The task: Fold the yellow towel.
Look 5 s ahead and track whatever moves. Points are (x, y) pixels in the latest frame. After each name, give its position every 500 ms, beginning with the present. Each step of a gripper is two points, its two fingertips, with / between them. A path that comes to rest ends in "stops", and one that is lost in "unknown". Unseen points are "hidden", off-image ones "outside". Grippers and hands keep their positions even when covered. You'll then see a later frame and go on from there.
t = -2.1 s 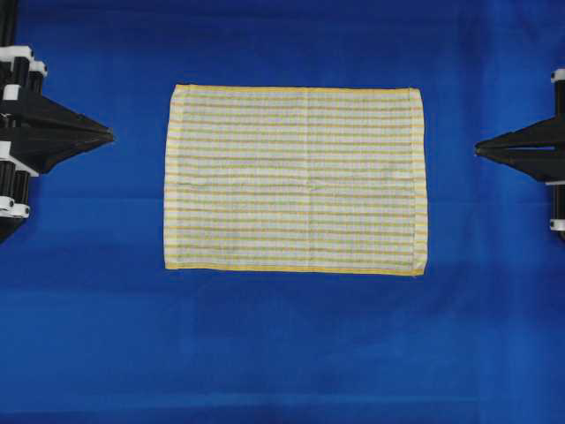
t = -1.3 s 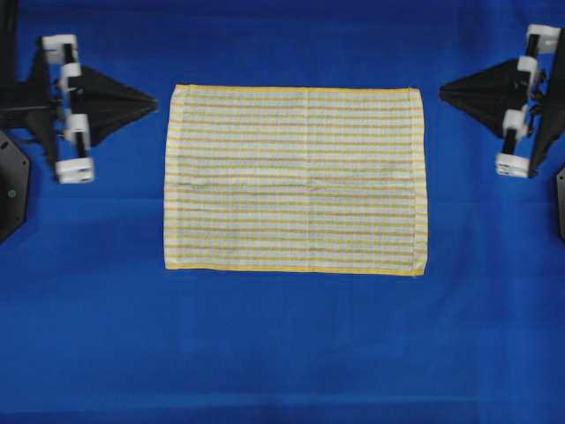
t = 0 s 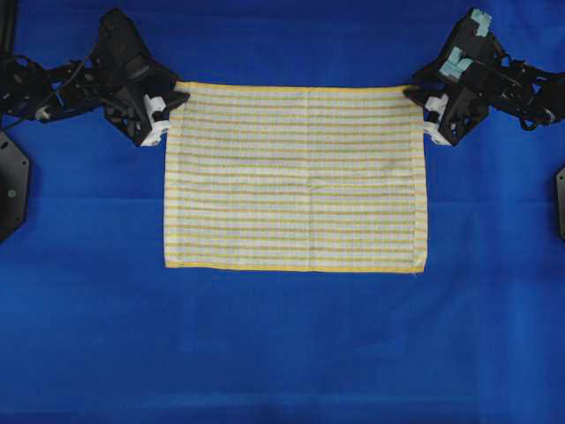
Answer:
yellow checked towel: (296, 178) (296, 175) (296, 184) (296, 193) (297, 202) (296, 214) stops
robot's left gripper: (174, 79)/(184, 97) (180, 86)/(182, 91) (178, 76)/(181, 81) (179, 107)/(181, 113) (177, 169)/(177, 175) (178, 219)/(178, 226) (173, 231)/(172, 238) (177, 229)/(176, 243) (180, 177)/(182, 219) (181, 148)/(187, 188) (179, 160)/(184, 184)
robot's right gripper: (404, 93)/(419, 73) (408, 87)/(413, 79) (409, 76)/(414, 68) (411, 107)/(416, 99) (419, 165)/(422, 156) (420, 209)/(422, 200) (414, 233)/(416, 223) (407, 248)/(413, 217) (404, 220)/(415, 175) (408, 185)/(425, 146) (409, 190)/(425, 155)

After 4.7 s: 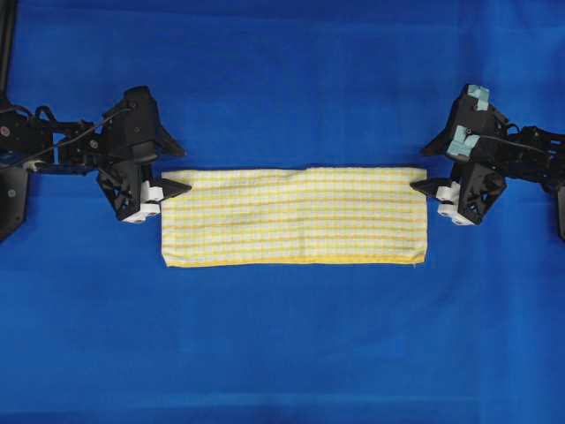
yellow checked towel: (295, 216) (294, 216) (293, 211) (290, 188) (292, 170) (320, 161) (347, 155) (355, 158) (348, 161) (324, 168) (311, 169)
robot's left gripper: (182, 151)/(188, 189) (179, 173)/(180, 177) (174, 174)/(175, 179) (177, 159)/(177, 164) (189, 188)/(189, 194) (263, 253)/(262, 259) (342, 286)/(342, 292) (377, 291)/(376, 297) (358, 286)/(358, 291) (321, 284)/(320, 290) (302, 274)/(302, 282)
robot's right gripper: (409, 186)/(426, 149) (412, 190)/(419, 171) (411, 185)/(414, 176) (416, 167)/(418, 157) (403, 127)/(406, 118) (372, 52)/(377, 43) (360, 19)/(366, 10) (354, 15)/(359, 6) (347, 22)/(352, 13) (314, 30)/(318, 21) (299, 49)/(307, 31)

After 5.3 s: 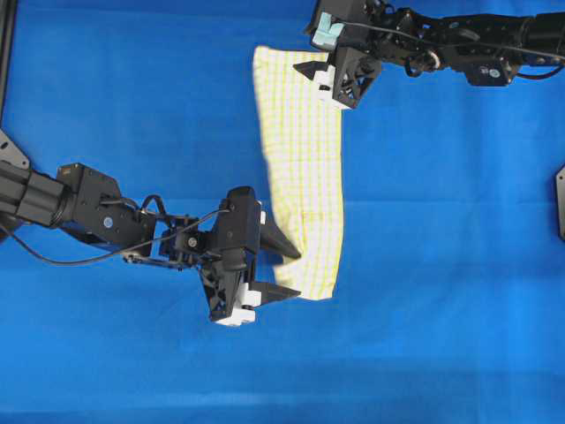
yellow checked towel: (303, 170) (299, 172) (296, 175) (294, 177) (294, 177) (293, 177) (294, 171) (295, 162) (297, 161) (297, 185) (296, 202)
robot's left gripper: (301, 253)/(299, 294) (280, 232)/(278, 283) (259, 192)/(259, 243) (251, 88)/(264, 132) (241, 36)/(263, 73) (252, 42)/(273, 75) (264, 59)/(266, 64) (264, 48)/(267, 53) (267, 41)/(270, 45) (263, 92)/(265, 97) (265, 180)/(266, 186)
robot's right gripper: (291, 65)/(309, 25) (305, 50)/(326, 5) (345, 67)/(366, 21) (337, 77)/(359, 35) (328, 62)/(355, 30) (321, 65)/(350, 37) (329, 60)/(334, 54) (333, 50)/(339, 44) (338, 34)/(343, 29) (338, 82)/(343, 75) (340, 166)/(344, 158)

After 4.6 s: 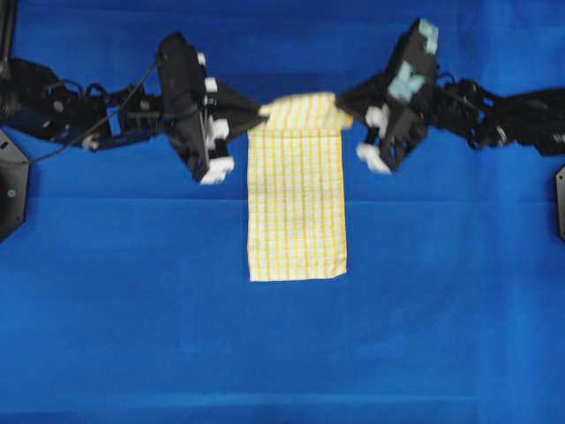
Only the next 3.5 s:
yellow checked towel: (297, 189) (296, 206) (296, 217) (297, 217) (295, 220) stops
robot's left gripper: (264, 108)/(265, 114) (265, 195)/(265, 201) (263, 237)/(262, 243) (262, 244)/(262, 250) (254, 247)/(254, 256) (255, 222)/(249, 279) (224, 197)/(212, 262) (127, 137)/(116, 206)
robot's right gripper: (338, 99)/(343, 92) (340, 175)/(343, 167) (340, 212)/(343, 204) (339, 220)/(341, 211) (337, 233)/(346, 202) (333, 237)/(345, 191) (369, 217)/(372, 160) (471, 175)/(469, 113)

